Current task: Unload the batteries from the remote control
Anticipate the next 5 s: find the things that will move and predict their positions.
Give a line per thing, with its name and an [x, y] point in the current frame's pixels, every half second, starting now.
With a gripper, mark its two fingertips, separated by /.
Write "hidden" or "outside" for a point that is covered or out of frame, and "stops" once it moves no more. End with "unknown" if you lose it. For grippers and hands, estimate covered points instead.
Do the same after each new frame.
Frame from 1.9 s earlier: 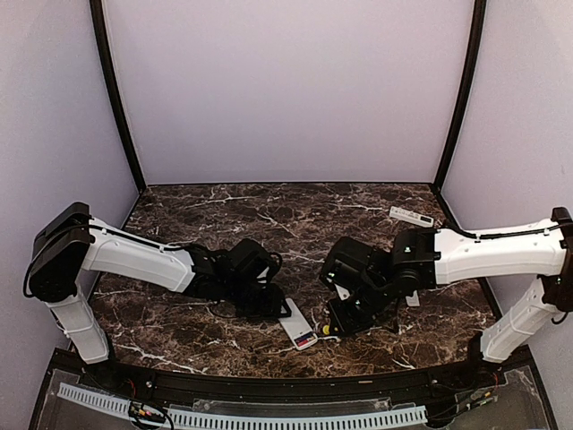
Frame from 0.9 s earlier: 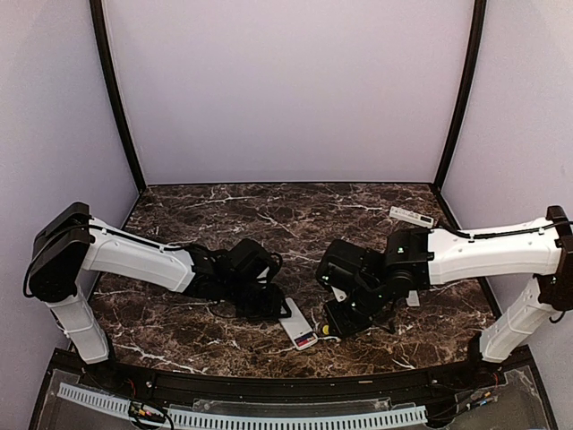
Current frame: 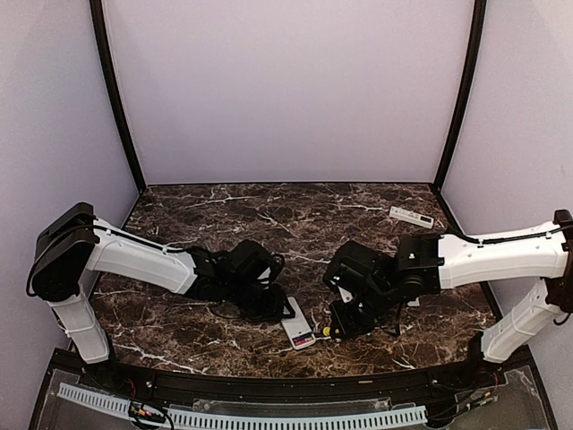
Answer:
yellow-handled screwdriver: [328, 331] [328, 331] [328, 331] [329, 330] [332, 326] [334, 321] [325, 328] [322, 328] [320, 329] hidden hidden
robot's right gripper: [332, 334]/[338, 333] [333, 333]/[338, 332] [332, 333]/[337, 332] [333, 331]/[338, 331] [335, 327]/[340, 328] [337, 317]/[342, 317] [329, 328]/[335, 328] stops

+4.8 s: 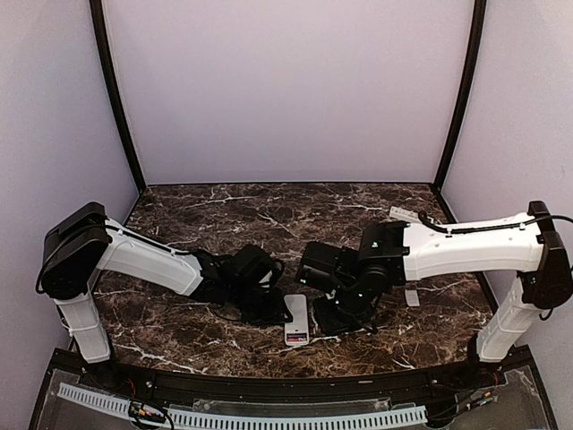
robot's right gripper: [328, 331]/[334, 330] [322, 328]/[328, 327] [320, 331]/[326, 330] [319, 332]/[325, 330] [318, 333]/[324, 331] [317, 335]/[323, 333] [315, 334]/[321, 332] [315, 334]/[321, 332] [314, 336]/[320, 334] [321, 336]/[327, 336] [321, 332]/[326, 333]

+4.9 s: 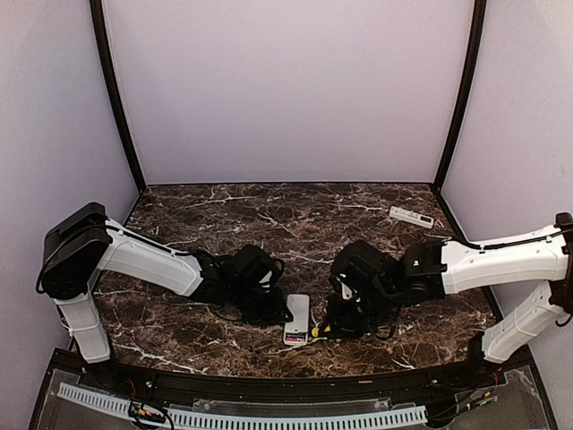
white remote control with open battery compartment: [297, 320] [297, 320] [297, 320] [297, 320] [305, 321] [317, 324] [329, 332] [330, 332] [330, 336] [329, 340] [329, 342]
yellow-handled screwdriver: [317, 331] [330, 293] [331, 281] [342, 275] [347, 266] [349, 264] [356, 264] [354, 264] [355, 269] [359, 280] [360, 292]
small dark battery: [295, 335] [295, 335] [295, 335] [295, 335] [299, 335] [305, 335] [311, 337] hidden hidden hidden [325, 324]
robot's left gripper: [285, 321]/[292, 319] [274, 296]/[295, 292] [247, 269]/[268, 262] [282, 317]/[311, 318] [282, 319]/[314, 321] [307, 316]/[334, 323] [323, 319]/[346, 337] [293, 321]/[316, 350] [280, 310]/[306, 339] [284, 293]/[316, 313] [287, 302]/[317, 306]
robot's right gripper: [321, 334]/[326, 335] [334, 296]/[338, 297] [333, 284]/[338, 285] [344, 278]/[348, 278] [349, 270]/[354, 271] [352, 267]/[356, 268] [359, 268]/[363, 268] [357, 268]/[361, 268] [356, 265]/[360, 266] [356, 269]/[361, 270] [365, 301]/[370, 301]

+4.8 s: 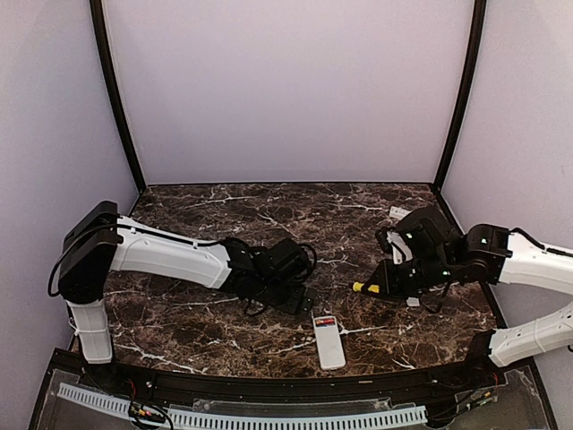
yellow-handled screwdriver: [361, 288] [358, 302] [356, 316] [354, 318] [353, 319] [353, 319] [352, 320] [353, 321] [354, 323] stops
robot's left gripper: [278, 294]/[312, 306] [300, 321]/[322, 318] [303, 327]/[320, 324] [304, 327]/[319, 325] [305, 328]/[318, 326] [310, 326]/[321, 324] [312, 324]/[319, 323] [313, 323]/[319, 322] [310, 322]/[315, 321] stops
robot's right gripper: [364, 290]/[368, 290] [364, 316]/[368, 316] [360, 320]/[364, 320] [359, 321]/[364, 320] [358, 321]/[363, 320] [356, 321]/[361, 321] [355, 323]/[360, 323] [358, 324]/[362, 324] [357, 328]/[360, 329] stops

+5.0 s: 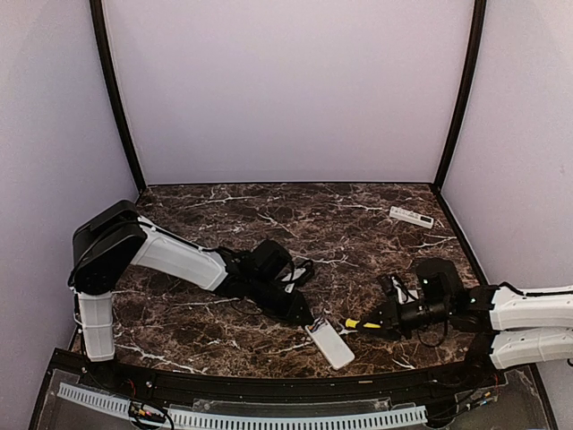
white remote control with open battery compartment: [329, 343] [359, 332] [372, 328] [372, 328] [372, 328] [372, 328] [363, 321] [346, 309] [313, 293] [299, 287] [298, 287]
yellow-handled screwdriver: [355, 323] [359, 311] [379, 292] [398, 284] [400, 267] [402, 254] [401, 254] [400, 254] [382, 263] [361, 280] [345, 297]
small dark battery: [317, 325] [350, 337] [364, 341] [364, 341] hidden hidden hidden hidden hidden hidden [300, 300]
robot's left gripper: [308, 322]/[313, 323] [315, 325]/[316, 325] [306, 317]/[319, 319] [343, 300]/[364, 311] [350, 323]/[372, 339] [362, 322]/[384, 341] [360, 320]/[378, 338] [340, 310]/[357, 321] [284, 288]/[308, 294] [285, 306]/[313, 307] [283, 290]/[308, 289]
robot's right gripper: [357, 328]/[359, 330] [356, 317]/[357, 318] [381, 296]/[384, 298] [401, 285]/[406, 287] [403, 259]/[408, 260] [404, 259]/[408, 260] [402, 257]/[406, 258] [401, 257]/[405, 258] [388, 262]/[392, 264] [360, 287]/[363, 288] [348, 302]/[352, 302]

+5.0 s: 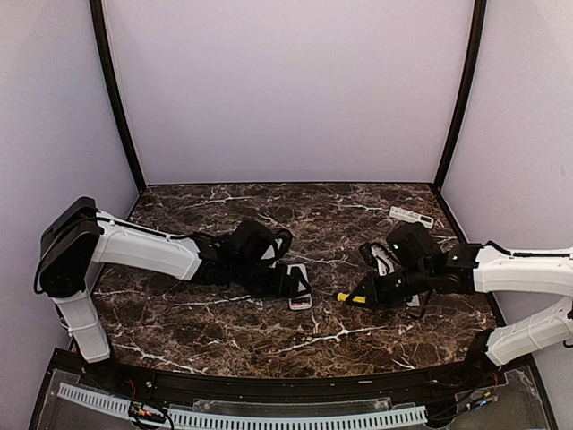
yellow-handled screwdriver: [346, 297] [339, 299] [334, 300] [333, 301] [328, 303] [323, 306] [324, 305] [324, 303] [321, 298] [321, 290] [322, 285]
small dark battery: [300, 300] [300, 300] [300, 300] [299, 300] [298, 300] [299, 299] [299, 299] [299, 299] [300, 294] [301, 288] [302, 287]
robot's left gripper: [283, 290]/[308, 289] [276, 278]/[295, 277] [278, 287]/[292, 286] [286, 289]/[295, 288] [290, 288]/[294, 287] [290, 287]/[293, 286] [290, 286]/[293, 286] [291, 286]/[293, 285] [291, 286]/[294, 285] [292, 286]/[294, 285] [288, 290]/[298, 288]
robot's right gripper: [348, 302]/[352, 302] [340, 304]/[344, 304] [336, 303]/[341, 304] [336, 305]/[340, 305] [331, 306]/[335, 307] [324, 311]/[328, 311] [326, 307]/[330, 307] [330, 308]/[334, 308] [323, 303]/[327, 303] [319, 290]/[323, 290] [330, 290]/[334, 290]

